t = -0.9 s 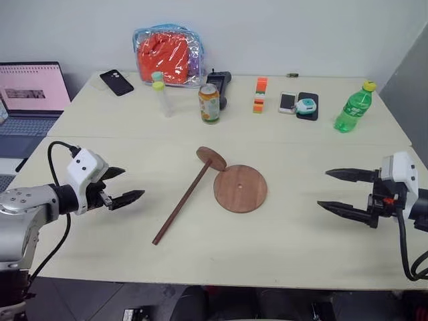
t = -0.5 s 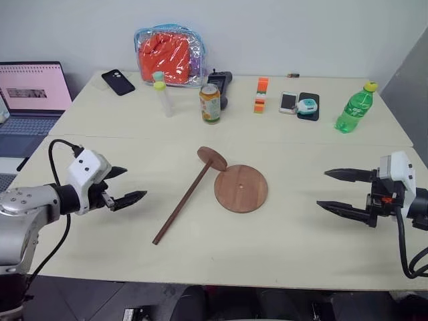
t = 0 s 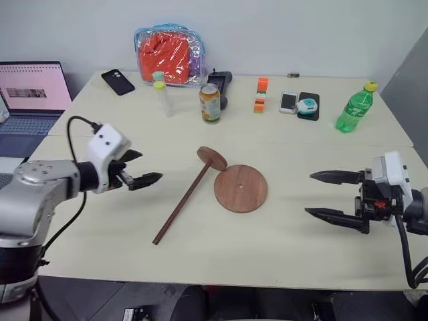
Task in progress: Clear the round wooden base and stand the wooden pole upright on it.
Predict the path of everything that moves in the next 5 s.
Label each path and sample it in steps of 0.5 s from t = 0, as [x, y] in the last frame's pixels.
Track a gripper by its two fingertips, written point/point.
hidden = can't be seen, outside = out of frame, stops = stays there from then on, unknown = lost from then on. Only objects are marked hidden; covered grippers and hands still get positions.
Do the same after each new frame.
wooden pole with disc top: [191, 191] [191, 191] [191, 191] [191, 189] [191, 184] [208, 122] [238, 107] [255, 111] [257, 123] [260, 136] [261, 138]
round wooden base: [241, 189] [241, 189] [241, 189] [242, 190] [244, 191] [247, 193] stops
left gripper: [163, 175]/[143, 154] [193, 188]/[179, 170] [204, 190]/[186, 170] [203, 188]/[191, 175] [200, 182]/[193, 175] [216, 125]/[211, 120] [247, 111]/[242, 107] [265, 116]/[260, 112] [268, 128]/[263, 123] [270, 140]/[265, 135] [272, 142]/[267, 137]
right gripper: [304, 209]/[310, 176] [274, 223]/[272, 182] [272, 234]/[269, 192] [271, 238]/[268, 195] [270, 238]/[268, 195] [277, 227]/[278, 186] [275, 216]/[288, 184] [275, 215]/[292, 189] [277, 218]/[295, 192] [280, 220]/[298, 195] [280, 221]/[298, 195]

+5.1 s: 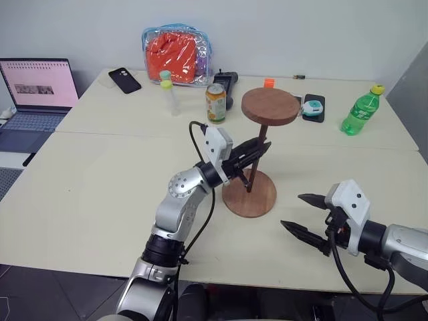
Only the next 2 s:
wooden pole with disc top: [261, 138] [263, 140] [255, 143] [255, 146] [259, 145]
left gripper: [272, 142]/[267, 137] [273, 142]/[268, 138] [265, 148]/[261, 143] [265, 150]/[261, 145] [257, 180]/[247, 165]

